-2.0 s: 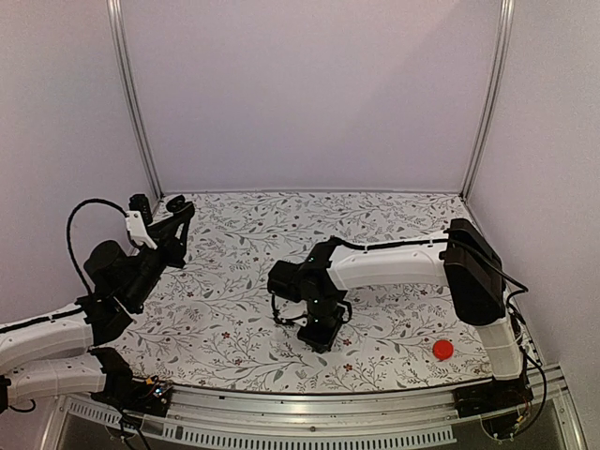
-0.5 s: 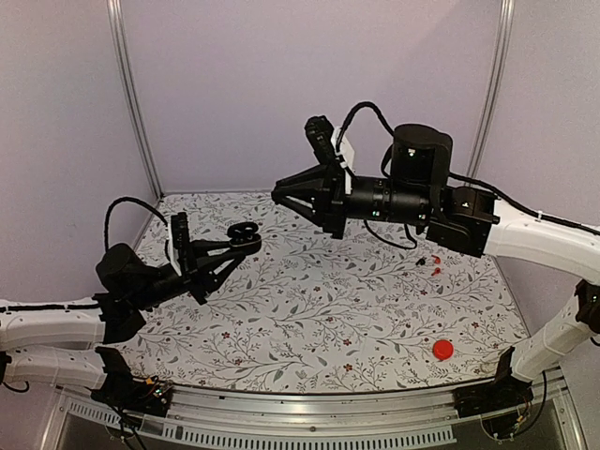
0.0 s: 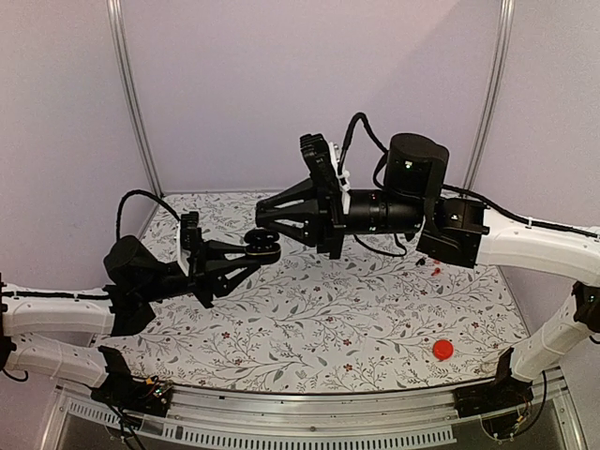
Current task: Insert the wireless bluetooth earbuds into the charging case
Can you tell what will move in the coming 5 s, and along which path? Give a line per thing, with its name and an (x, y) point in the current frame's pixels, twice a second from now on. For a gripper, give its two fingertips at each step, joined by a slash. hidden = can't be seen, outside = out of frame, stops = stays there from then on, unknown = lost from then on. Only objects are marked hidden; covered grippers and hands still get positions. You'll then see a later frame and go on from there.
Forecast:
robot's right gripper: (257, 217)/(258, 209) (244, 241)/(245, 232) (246, 244)/(248, 235) (246, 246)/(247, 238) (245, 248)/(247, 239) (249, 251)/(250, 242) (249, 260)/(251, 242) (249, 266)/(252, 240) (251, 259)/(255, 229) (255, 255)/(261, 225) (248, 235)/(258, 203)

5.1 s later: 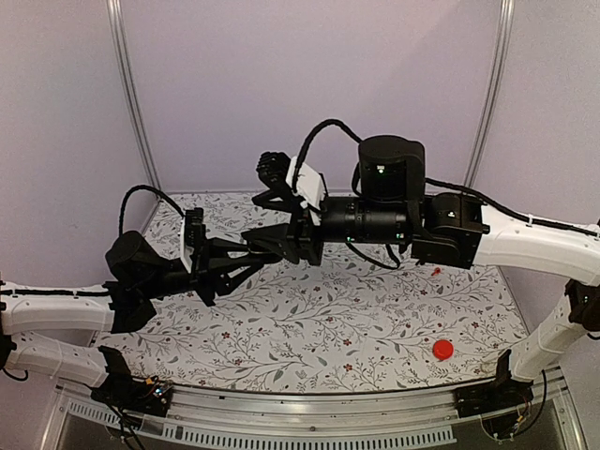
black earbud charging case: (265, 245) (265, 243) (264, 242) (263, 236) (261, 225) (259, 222) (258, 220) (256, 219) (255, 218) (257, 219) (259, 221)
robot's left gripper: (261, 252)/(262, 261) (260, 251)/(261, 260) (260, 250)/(261, 259) (260, 245)/(261, 254) (257, 234)/(260, 242) (256, 230)/(259, 238) stops
robot's right gripper: (243, 234)/(253, 203) (239, 240)/(250, 209) (246, 245)/(257, 214) (245, 243)/(257, 211) (236, 213)/(255, 183) (232, 220)/(252, 192) (238, 226)/(257, 198) (245, 225)/(265, 197) (247, 223)/(267, 196) (239, 216)/(261, 188) (237, 218)/(259, 190)

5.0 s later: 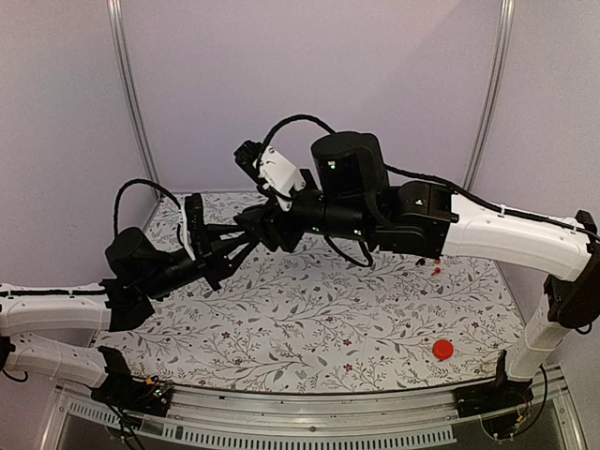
robot's right gripper: (237, 218)/(259, 190) (246, 222)/(268, 195) (252, 221)/(273, 194) (254, 219)/(268, 197) (255, 219)/(264, 206) (255, 228)/(262, 218) (258, 226)/(264, 217) (257, 219)/(263, 211) (258, 216)/(264, 209) (260, 220)/(266, 212) (255, 221)/(261, 212)

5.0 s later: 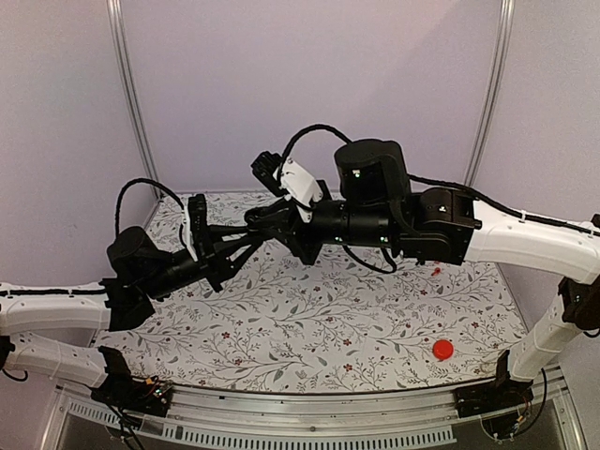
black earbud charging case: (262, 223) (261, 218) (261, 217) (261, 218) (262, 220) (265, 223) (267, 227) (272, 237) stops
robot's left gripper: (257, 231)/(261, 239) (257, 225)/(261, 234) (257, 225)/(261, 233) (257, 226)/(261, 234) (257, 227)/(261, 235) (260, 230)/(264, 238) (262, 234)/(266, 243) (267, 245)/(270, 254) stops
robot's right gripper: (257, 223)/(263, 214) (256, 214)/(262, 206) (258, 212)/(265, 203) (257, 214)/(264, 204) (257, 219)/(269, 203) (257, 222)/(266, 209) (259, 221)/(263, 215) (265, 231)/(267, 226) (272, 230)/(274, 224) (270, 235)/(271, 229) (270, 237)/(271, 232)

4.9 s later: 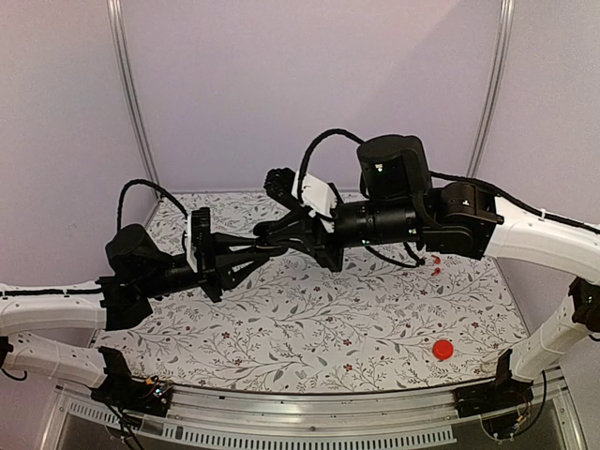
black earbud charging case: (271, 239) (271, 241) (271, 241) (271, 243) (270, 244) (272, 250) (274, 256) (276, 260) (277, 261) (275, 253) (271, 246)
black earbud: hidden hidden hidden hidden hidden hidden hidden hidden (270, 261) (268, 254) (265, 247)
robot's left gripper: (265, 245)/(267, 255) (265, 246)/(267, 256) (266, 247)/(268, 257) (266, 247)/(268, 257) (264, 249)/(266, 259) (265, 253)/(267, 264) (268, 261)/(269, 272) (270, 266)/(271, 277) (270, 264)/(271, 275) (268, 258)/(270, 269) (266, 252)/(268, 262)
robot's right gripper: (270, 237)/(271, 232) (268, 235)/(269, 229) (261, 238)/(263, 233) (260, 241)/(261, 235) (265, 245)/(266, 240) (267, 251)/(268, 245) (270, 259)/(270, 253) (270, 265)/(270, 259) (270, 283)/(268, 257) (270, 278)/(268, 243) (296, 229)/(301, 200)

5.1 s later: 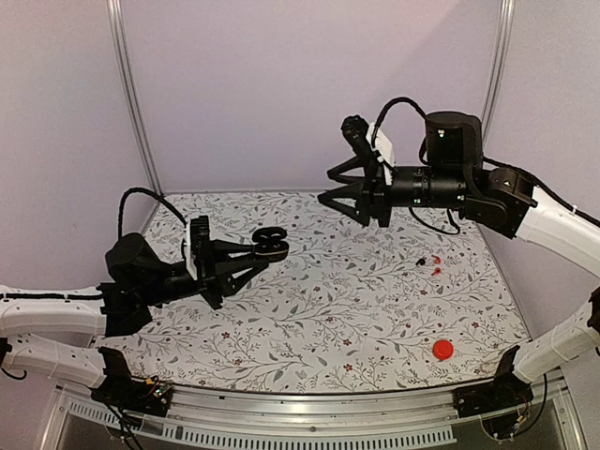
black earbud charging case: (270, 245) (268, 242) (265, 239) (264, 238) stops
black earbud: (264, 246) (262, 243) (260, 240) (259, 239) stops
black earbud: (421, 262) hidden hidden hidden hidden hidden hidden (391, 265) (391, 265) hidden hidden
robot's left gripper: (264, 251)/(266, 261) (260, 244)/(263, 253) (259, 244)/(262, 253) (257, 244)/(261, 253) stops
robot's right gripper: (320, 197)/(329, 175) (402, 225)/(415, 224) (407, 250)/(421, 249) (410, 258)/(428, 256) (409, 264)/(426, 262) (402, 257)/(417, 255) (393, 257)/(405, 256) (382, 258)/(391, 256) (383, 256)/(392, 253) (383, 266)/(390, 263) (371, 272)/(374, 271)

